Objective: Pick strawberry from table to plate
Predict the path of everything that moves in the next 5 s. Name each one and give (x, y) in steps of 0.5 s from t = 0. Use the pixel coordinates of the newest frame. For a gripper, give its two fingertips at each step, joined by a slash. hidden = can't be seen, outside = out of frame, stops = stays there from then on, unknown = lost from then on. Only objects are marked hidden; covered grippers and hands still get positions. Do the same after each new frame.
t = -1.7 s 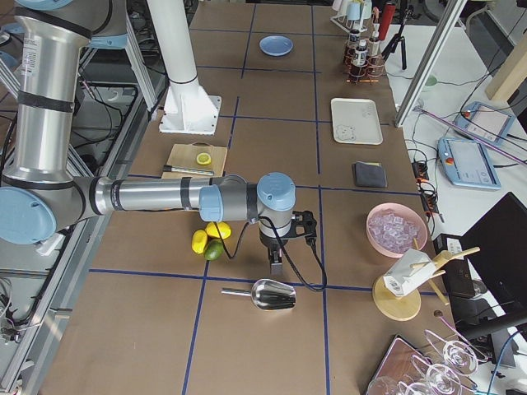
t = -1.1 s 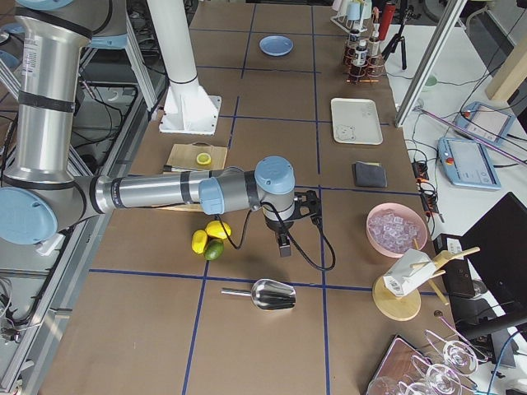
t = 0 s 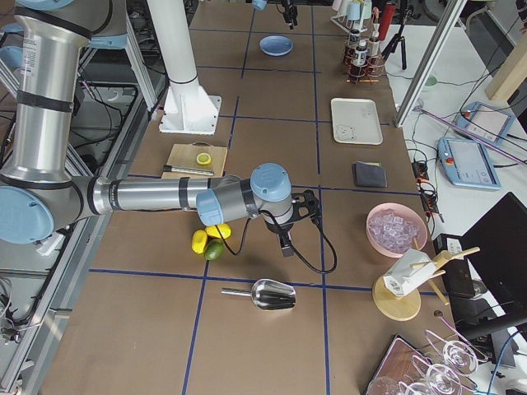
blue plate: (276, 45) (276, 45) (277, 47) (280, 52) (283, 57) (281, 84) (279, 99) (276, 105) (274, 112) stops
robot's left gripper: (295, 27)/(291, 31) (287, 37)/(283, 41) (283, 42)/(282, 43) (283, 43)/(283, 43) (290, 47)/(290, 47) (287, 85)/(286, 85) (281, 105)/(280, 106) (281, 105)/(278, 106) (287, 85)/(280, 89) (302, 43)/(294, 48) (309, 6)/(305, 13)
robot's right gripper: (280, 224)/(287, 250) (280, 224)/(287, 251) (280, 224)/(287, 250) (280, 223)/(287, 250) (279, 223)/(286, 250) (279, 223)/(286, 250) (279, 223)/(286, 250) (279, 223)/(286, 250) (281, 221)/(288, 247) (291, 204)/(298, 230) (293, 184)/(301, 207)

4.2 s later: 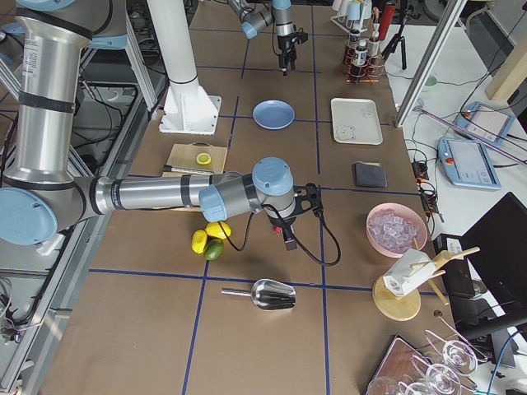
red strawberry: (278, 229) (278, 229) (278, 229) (278, 229) (278, 229) (278, 229) (279, 228) (281, 219) (283, 210) (284, 193) (281, 158)
robot's left gripper: (292, 70)/(285, 75) (308, 23)/(301, 28) outside/(304, 5) outside stops
robot's right gripper: (284, 216)/(291, 243) (293, 196)/(301, 220) (292, 178)/(299, 200) (288, 168)/(294, 189) (281, 186)/(285, 207) (280, 209)/(284, 229) (277, 216)/(281, 234) (277, 223)/(280, 234) (283, 207)/(285, 214) (298, 150)/(299, 156) (287, 116)/(287, 122)

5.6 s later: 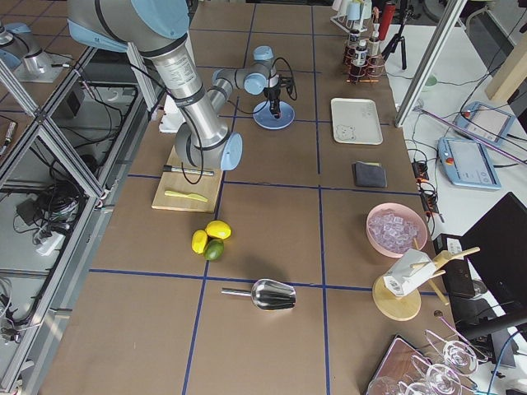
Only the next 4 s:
robot's right gripper: (278, 114)/(277, 119) (275, 115)/(274, 119) (274, 111)/(273, 119) (291, 107)/(291, 120) (306, 145)/(312, 161) (298, 203)/(310, 223) (276, 251)/(282, 279) (267, 258)/(270, 287) (267, 258)/(269, 286)

